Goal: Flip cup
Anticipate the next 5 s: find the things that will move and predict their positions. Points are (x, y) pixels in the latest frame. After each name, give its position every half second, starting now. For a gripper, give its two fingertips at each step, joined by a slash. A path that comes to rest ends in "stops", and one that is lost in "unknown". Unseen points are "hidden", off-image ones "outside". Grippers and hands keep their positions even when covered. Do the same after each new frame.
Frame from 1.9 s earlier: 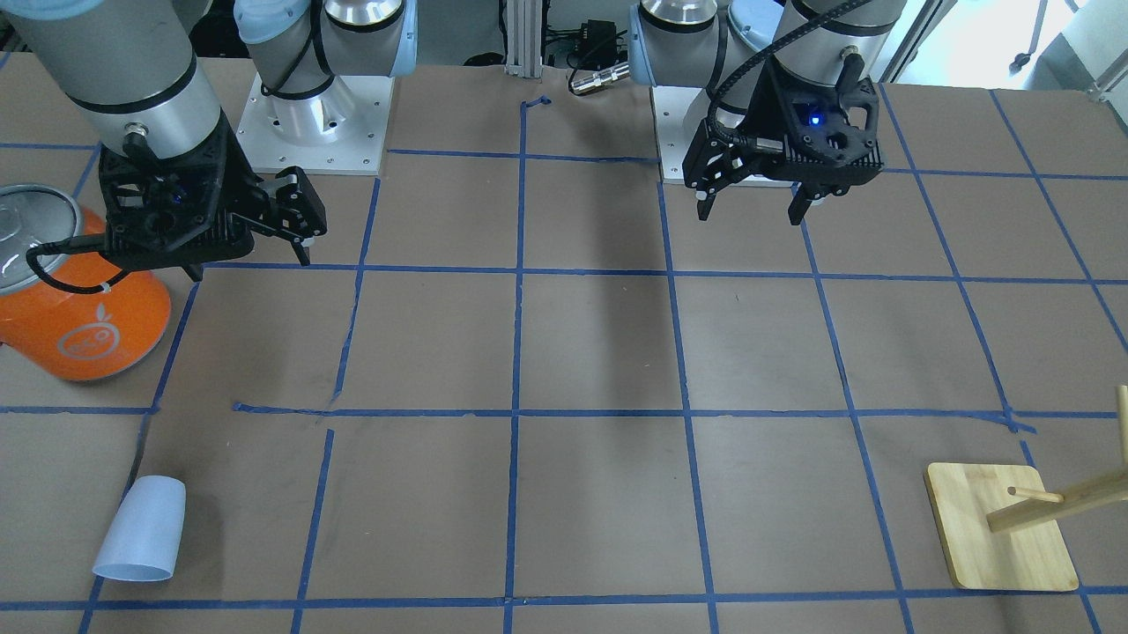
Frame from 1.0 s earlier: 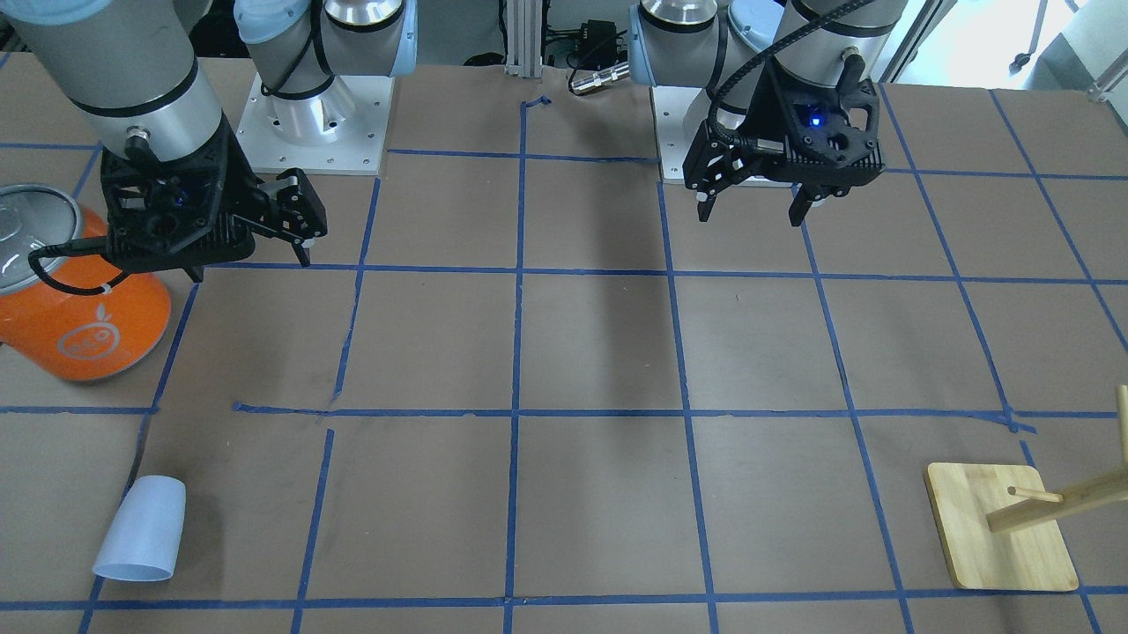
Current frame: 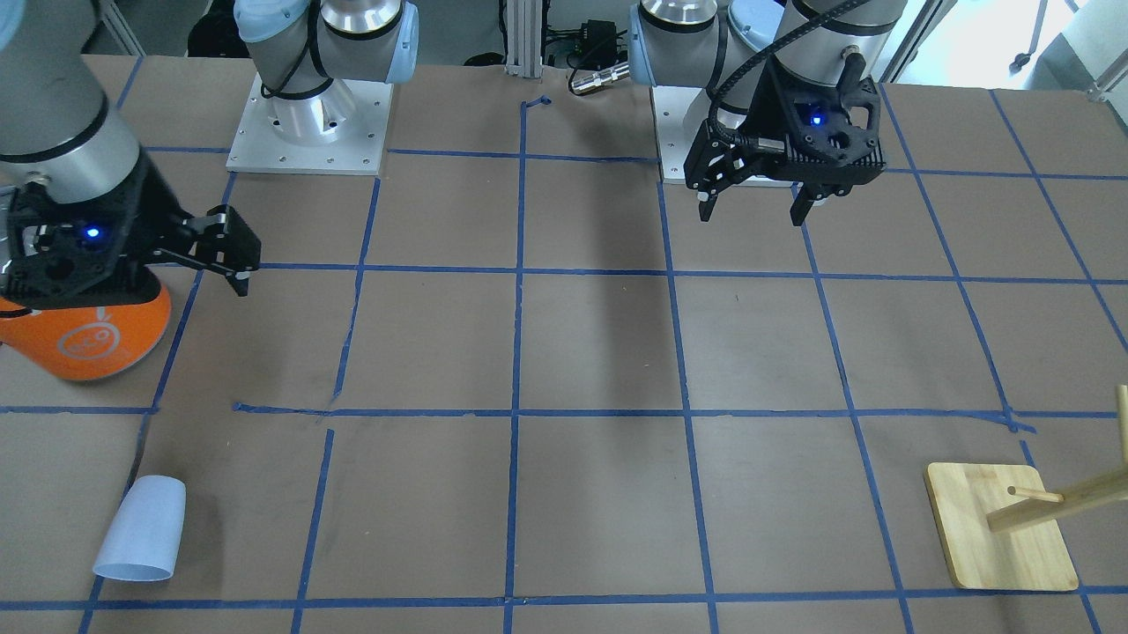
light blue cup: (143, 530) (143, 530) (143, 530) (143, 530) (143, 530) (142, 533) (137, 541) (214, 546) (357, 526) (490, 484) (585, 444)
robot's right gripper: (244, 289)/(146, 296) (177, 393)/(86, 392) (176, 488)/(89, 487) (182, 520)/(103, 517) (193, 529)/(117, 526) (191, 538)/(117, 536) (176, 553)/(110, 551) (255, 549)/(181, 558) (443, 495)/(383, 528) (539, 452)/(516, 501) (590, 427)/(594, 473)

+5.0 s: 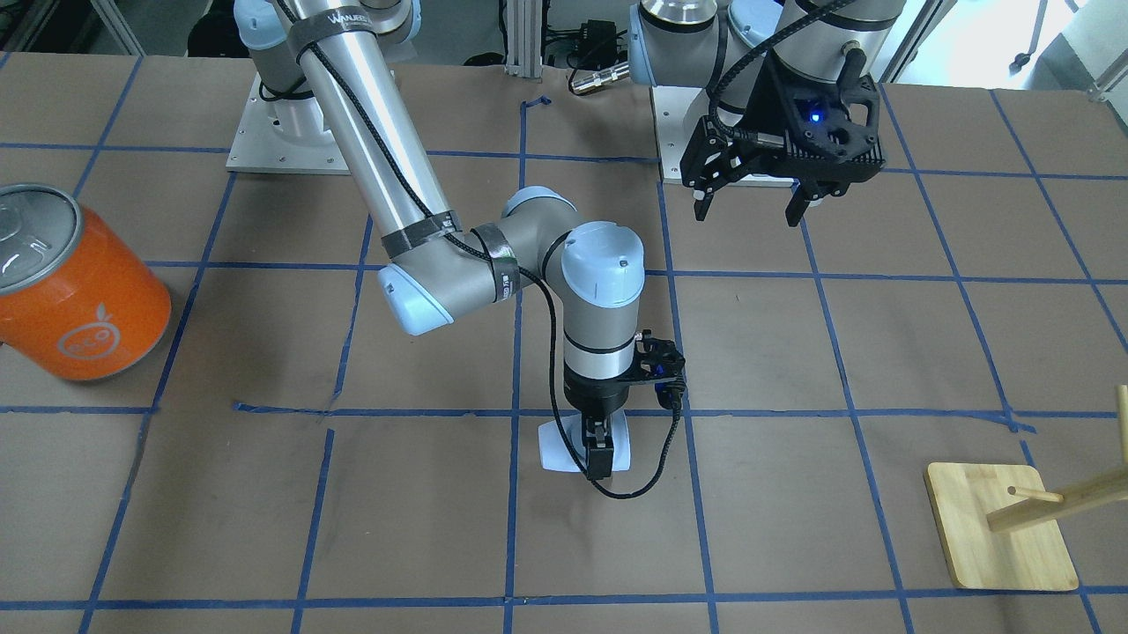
robot's left gripper: (785, 222)/(701, 218) (785, 222)/(702, 218) (785, 223)/(702, 218) (780, 231)/(697, 221) (794, 253)/(717, 239) (788, 338)/(729, 320) (719, 424)/(678, 405) (653, 433)/(629, 410) (614, 437)/(601, 417) (595, 435)/(592, 430) (610, 445)/(609, 444)
robot's right gripper: (590, 427)/(593, 474) (592, 424)/(598, 469) (595, 420)/(602, 466) (597, 411)/(604, 465) (590, 388)/(583, 445) (479, 399)/(428, 453) (353, 371)/(260, 399) (295, 310)/(199, 312) (293, 300)/(199, 298) (296, 273)/(203, 272) (294, 275)/(200, 273)

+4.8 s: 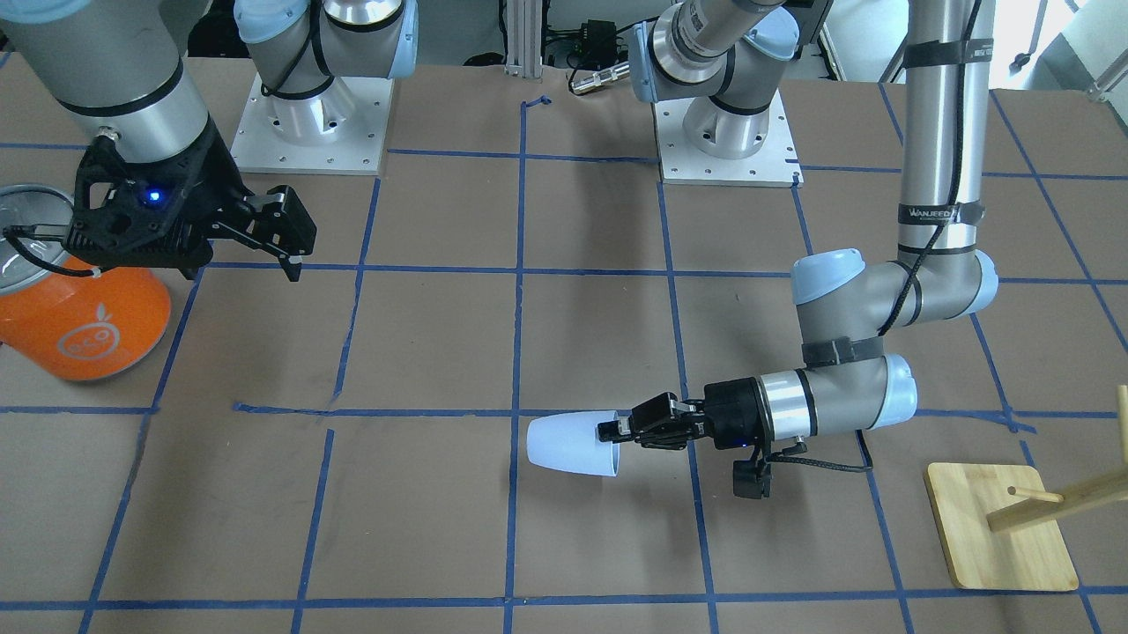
light blue cup: (575, 444) (672, 466) (770, 488) (818, 498) stops
robot's left gripper: (599, 435)/(598, 434) (674, 498)/(673, 498) (776, 511)/(773, 511) (808, 493)/(805, 492) (810, 502)/(782, 496) (836, 462)/(756, 449) (855, 312)/(763, 300) (837, 251)/(745, 243) (759, 264)/(667, 258) (786, 268)/(693, 261) (809, 272)/(715, 267)

